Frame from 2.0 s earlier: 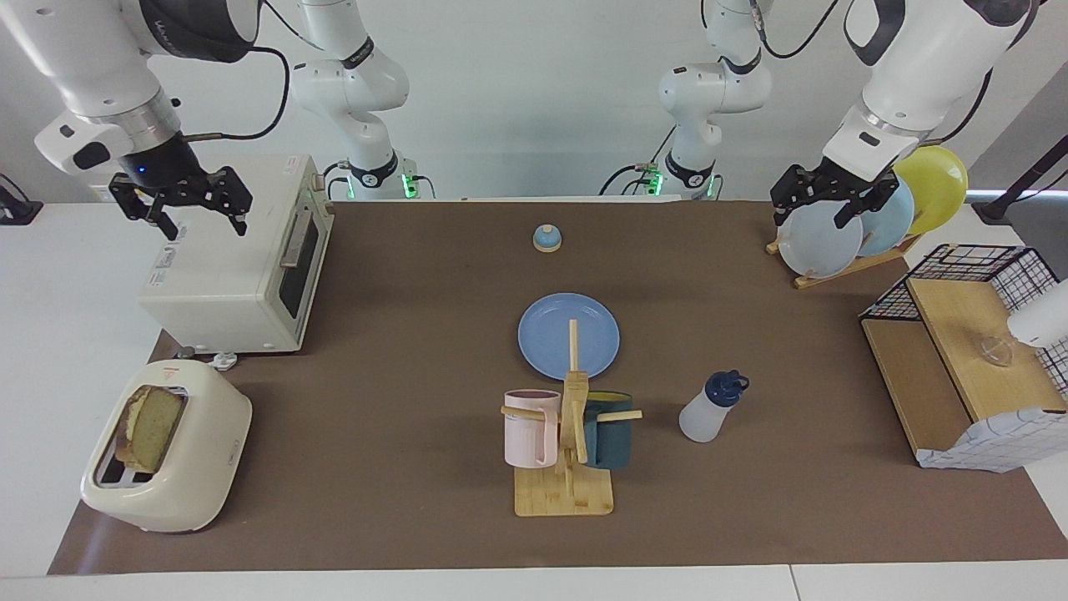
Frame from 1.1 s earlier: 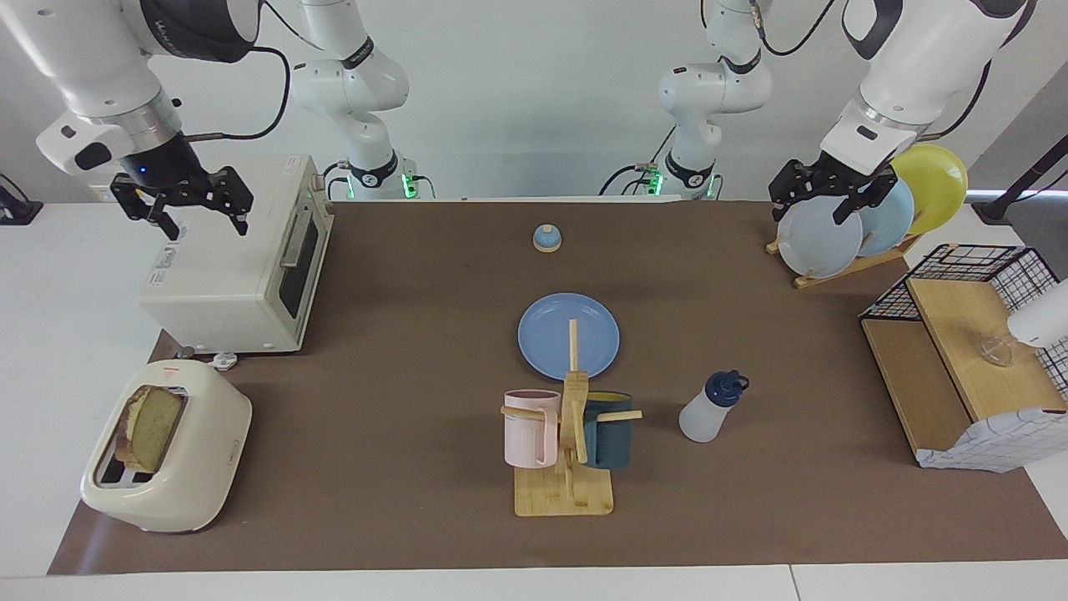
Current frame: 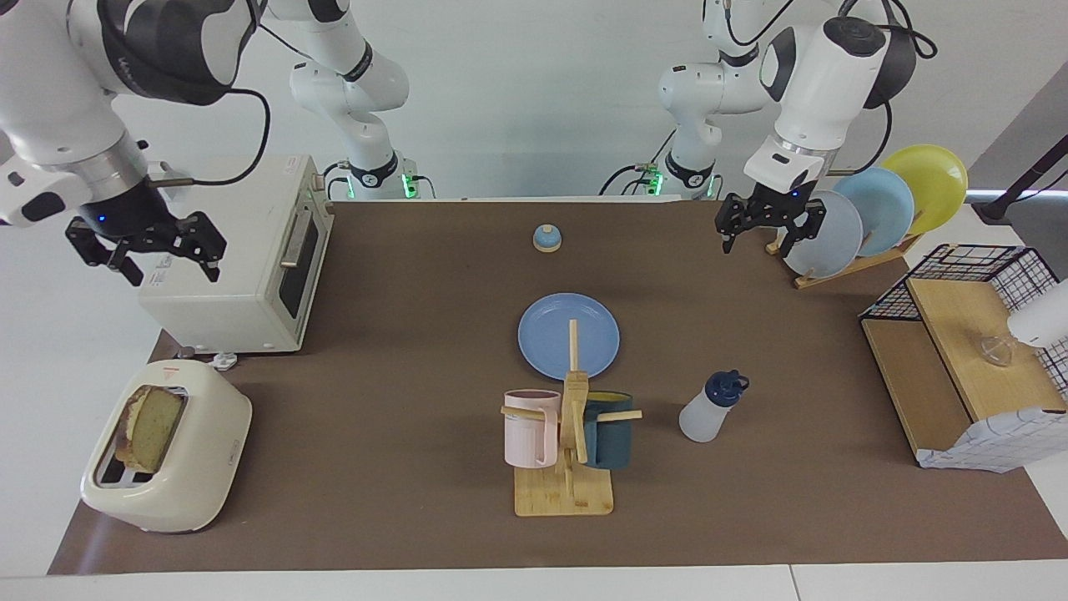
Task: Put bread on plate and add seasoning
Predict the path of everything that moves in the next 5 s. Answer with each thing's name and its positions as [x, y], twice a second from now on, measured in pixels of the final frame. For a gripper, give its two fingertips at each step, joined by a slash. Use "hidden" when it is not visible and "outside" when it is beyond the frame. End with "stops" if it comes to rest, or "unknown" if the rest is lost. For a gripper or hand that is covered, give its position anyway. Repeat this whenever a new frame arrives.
bread slice: [152, 432] [152, 432] [152, 432] [151, 432] [147, 419] [283, 326] [462, 313] [565, 313] [556, 323] [551, 328] [549, 331]
robot's left gripper: [730, 250]/[782, 253] [688, 288]/[738, 292] [675, 334]/[721, 340] [675, 345]/[721, 350] [672, 363]/[718, 369] [683, 378]/[730, 378] [669, 386]/[716, 384] [680, 391]/[728, 388] [683, 403]/[732, 400] [683, 412]/[732, 408] [690, 414]/[739, 409]
robot's right gripper: [138, 285]/[210, 281] [41, 369]/[126, 364] [85, 424]/[161, 416] [129, 419]/[162, 414] [126, 390]/[135, 388] [263, 302]/[268, 300] [446, 302]/[450, 300] [568, 291]/[571, 290] [542, 307]/[545, 306] [522, 318]/[542, 310] [499, 320]/[538, 304]

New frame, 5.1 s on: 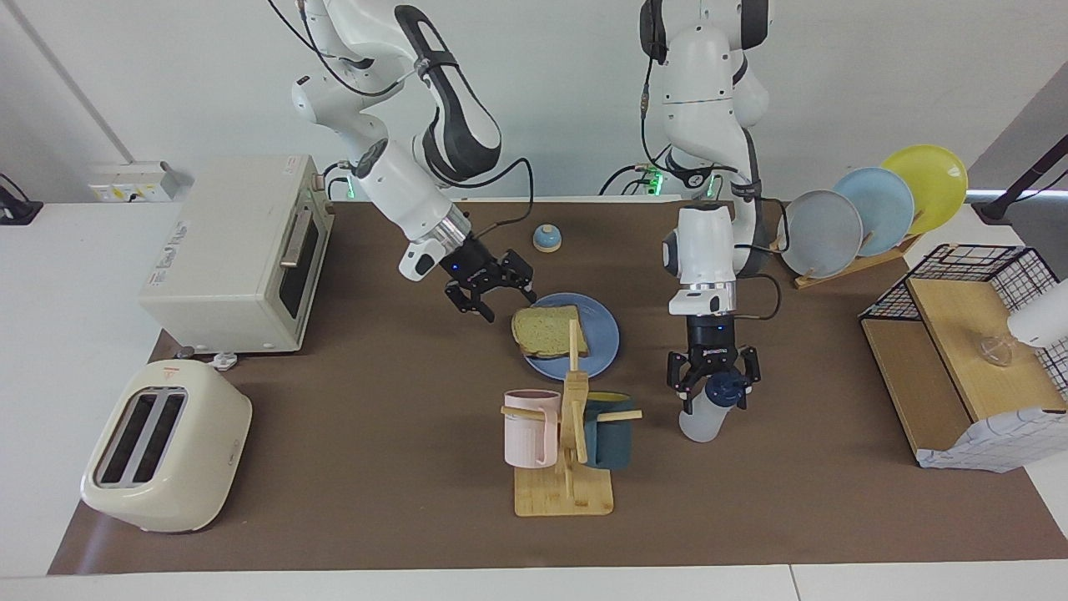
seasoning bottle with blue cap: [711, 407] [711, 407] [717, 410] [734, 406] [735, 355] [697, 283] [669, 238] [657, 216] [639, 204] [626, 195] [626, 195]
robot's left gripper: [691, 414]/[740, 409] [693, 414]/[742, 409] [708, 421]/[733, 418] [730, 422]/[754, 420] [724, 364]/[749, 367] [683, 288]/[704, 296] [662, 233]/[679, 247] [641, 213]/[653, 229] [626, 202]/[635, 219] [617, 194]/[624, 211] [617, 192]/[623, 210]
robot's right gripper: [496, 319]/[535, 302] [497, 303]/[535, 284] [501, 258]/[546, 236] [527, 200]/[573, 178] [540, 186]/[583, 168] [543, 183]/[583, 165] [545, 183]/[583, 167] [559, 181]/[596, 163] [573, 177]/[610, 159] [577, 180]/[611, 163] [588, 177]/[611, 166]

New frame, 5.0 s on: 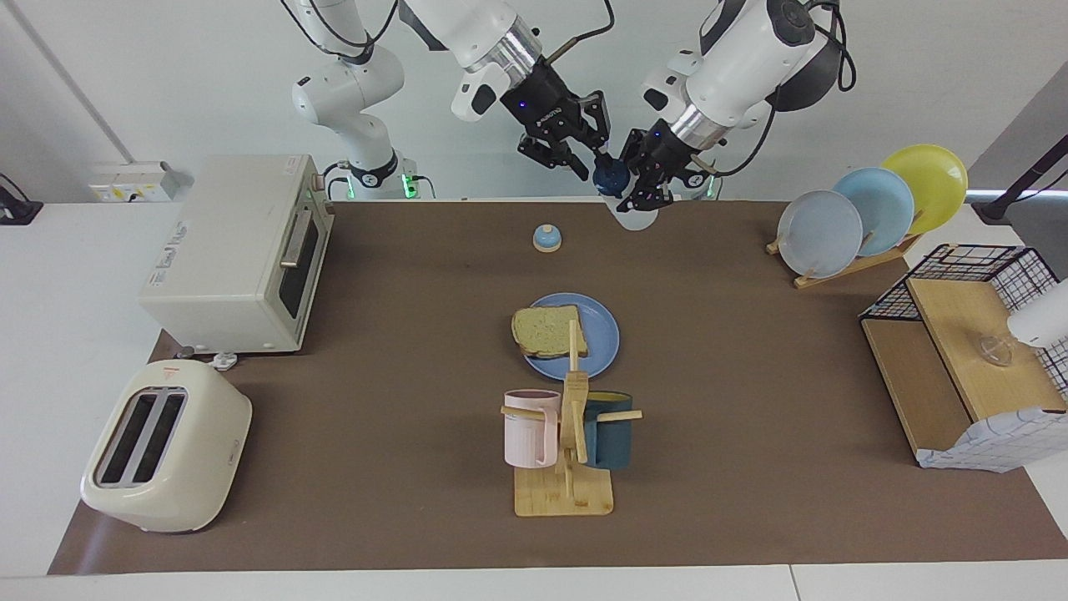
seasoning bottle with blue cap: [626, 195] [624, 194] [624, 194] [621, 190] [621, 190] [623, 191] [631, 194] [649, 195] [653, 206] [652, 224] [645, 257]
robot's left gripper: [617, 192]/[623, 210] [616, 191]/[621, 209] [615, 191]/[621, 209] [612, 187]/[618, 205] [611, 186]/[617, 204] [608, 185]/[613, 203] [618, 191]/[624, 207] [639, 194]/[646, 209] [646, 203]/[653, 217] [650, 226]/[656, 238] [646, 258]/[652, 270]
robot's right gripper: [588, 177]/[611, 166] [596, 174]/[606, 168] [599, 172]/[602, 171] [591, 161]/[593, 160] [581, 171]/[585, 169] [505, 208]/[551, 190] [338, 245]/[397, 234] [256, 241]/[318, 241] [236, 236]/[299, 240] [215, 232]/[279, 236] [209, 216]/[269, 220]

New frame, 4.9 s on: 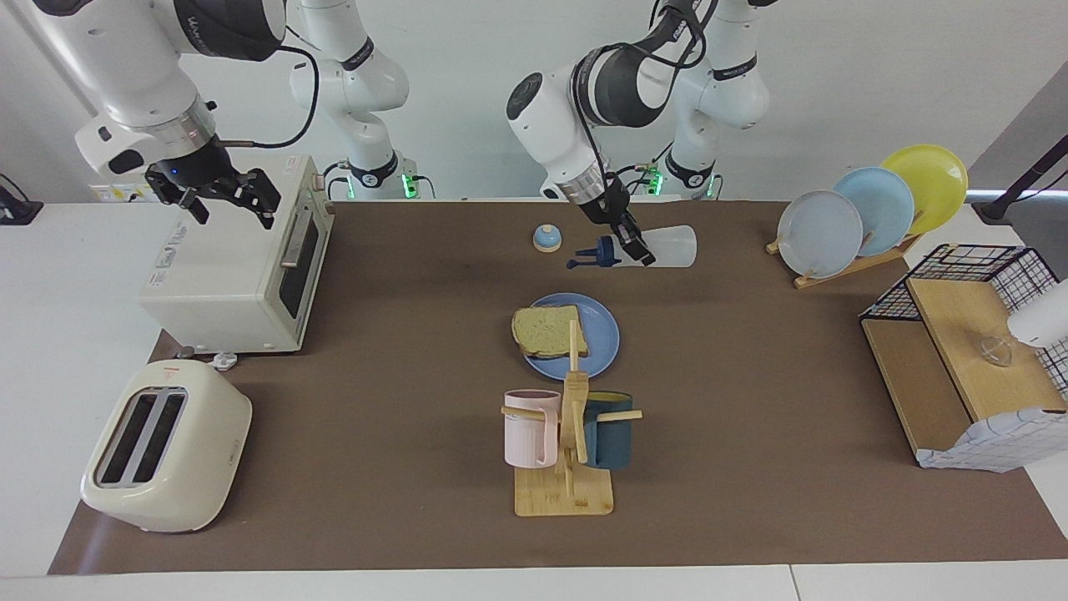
seasoning bottle with blue cap: [646, 249] [644, 278] [652, 291] [661, 284] [663, 296] [672, 306] [647, 295] [645, 300] [664, 314] [614, 289] [647, 302]
robot's left gripper: [646, 251]/[652, 263] [646, 280]/[652, 292] [653, 294]/[658, 305] [662, 287]/[668, 298] [665, 299]/[670, 309] [667, 309]/[671, 320] [609, 279]/[610, 289] [645, 303]/[650, 313] [670, 320]/[676, 330] [611, 289]/[613, 299] [645, 303]/[649, 313]

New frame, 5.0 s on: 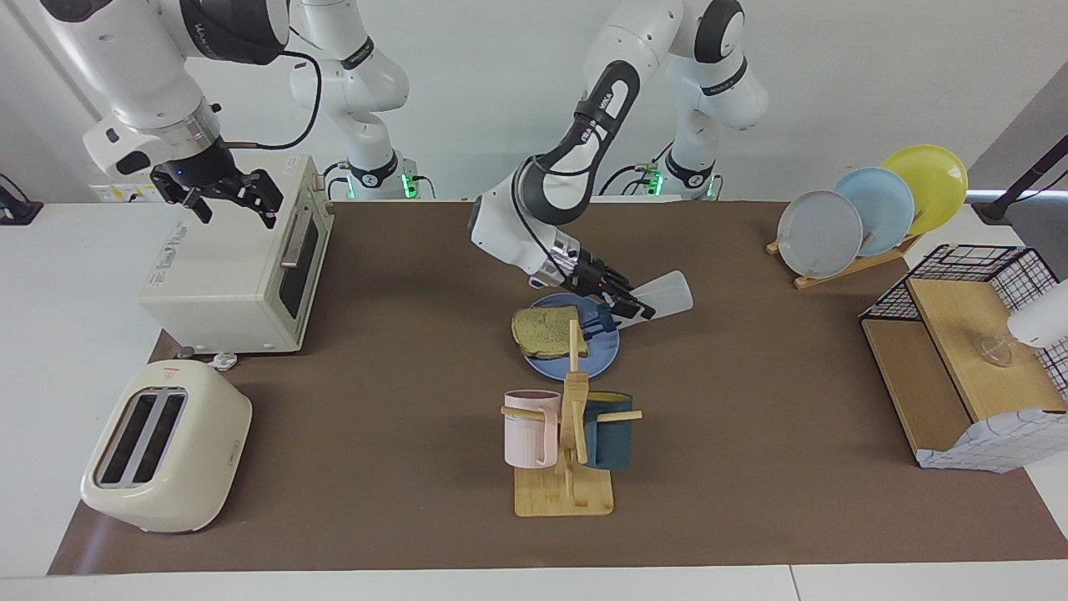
seasoning bottle with blue cap: [647, 302] [678, 323] [690, 299] [715, 287] [741, 306] [757, 338] [763, 370] [750, 411] [739, 425] stops
robot's left gripper: [646, 304]/[651, 314] [678, 326]/[686, 336] [684, 305]/[696, 313] [703, 288]/[722, 295] [729, 315]/[753, 319] [750, 349]/[776, 349] [753, 380]/[778, 380] [743, 422]/[765, 424] [735, 434]/[756, 436] stops

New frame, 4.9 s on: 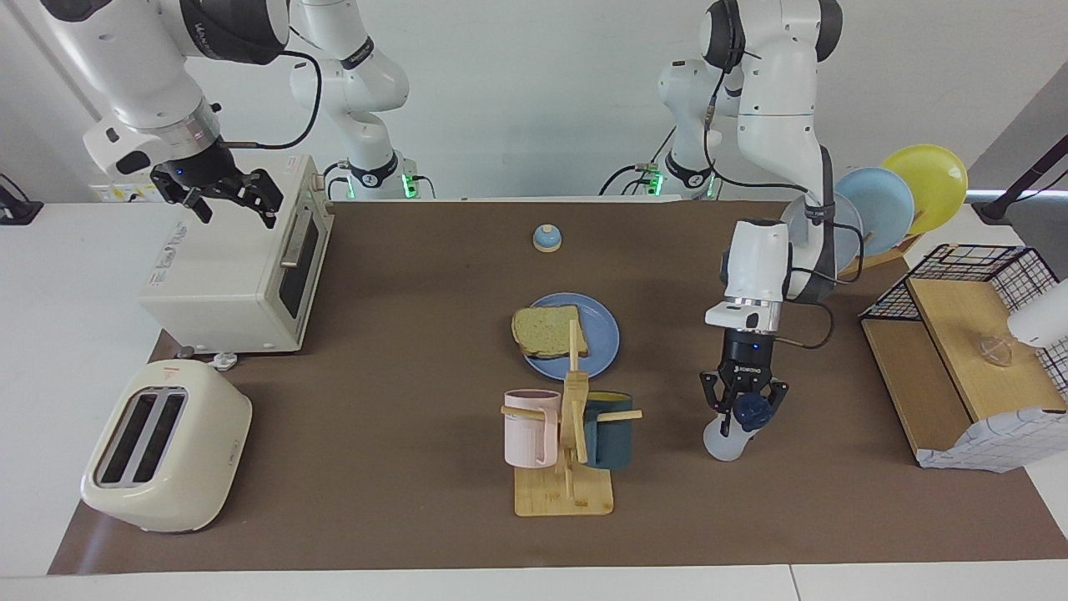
robot's left gripper: [729, 436]/[750, 438] [720, 432]/[760, 436] [715, 427]/[768, 433] [712, 416]/[763, 422] [708, 382]/[759, 388] [697, 333]/[750, 338] [706, 281]/[762, 283] [742, 222]/[802, 221] [805, 217]/[862, 209] [802, 243]/[855, 233] [793, 252]/[846, 247]

